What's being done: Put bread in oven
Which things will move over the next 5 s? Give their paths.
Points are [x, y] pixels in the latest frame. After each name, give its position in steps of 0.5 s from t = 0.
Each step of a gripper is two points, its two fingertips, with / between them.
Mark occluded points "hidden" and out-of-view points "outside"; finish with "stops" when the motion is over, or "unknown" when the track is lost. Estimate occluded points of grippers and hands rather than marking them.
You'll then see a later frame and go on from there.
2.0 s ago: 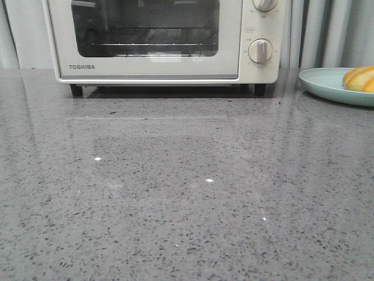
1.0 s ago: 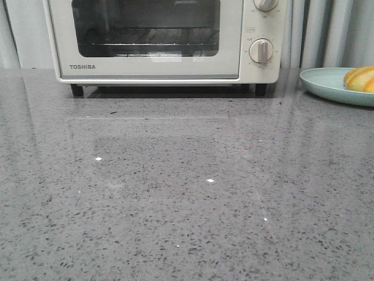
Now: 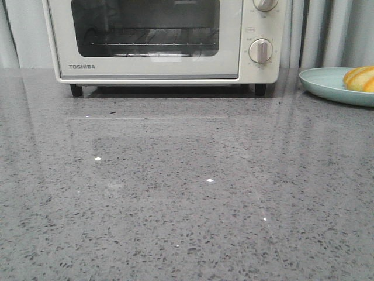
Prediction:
toaster oven door: [147, 35] [147, 35] [147, 35] [147, 35] [147, 35] [147, 35] [147, 35] [146, 36] [138, 70] [137, 98] [138, 100]
left gripper: outside outside outside outside outside outside outside outside [112, 111]/[120, 99] [103, 85]/[111, 75] [93, 35]/[101, 25]

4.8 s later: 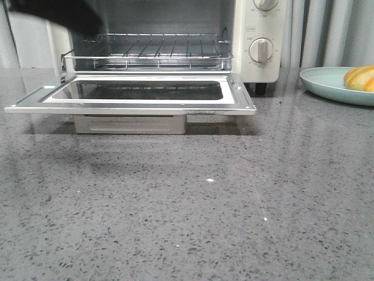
golden croissant bread: [367, 80] [367, 80] [367, 80] [367, 80] [367, 80] hidden [186, 1] [161, 12] [154, 22] [155, 31] [155, 35]
right gripper: outside outside outside [373, 78]/[370, 70] [372, 92]/[372, 82] outside outside [169, 28]/[140, 13] [172, 26]/[150, 15] [176, 24]/[162, 17] outside

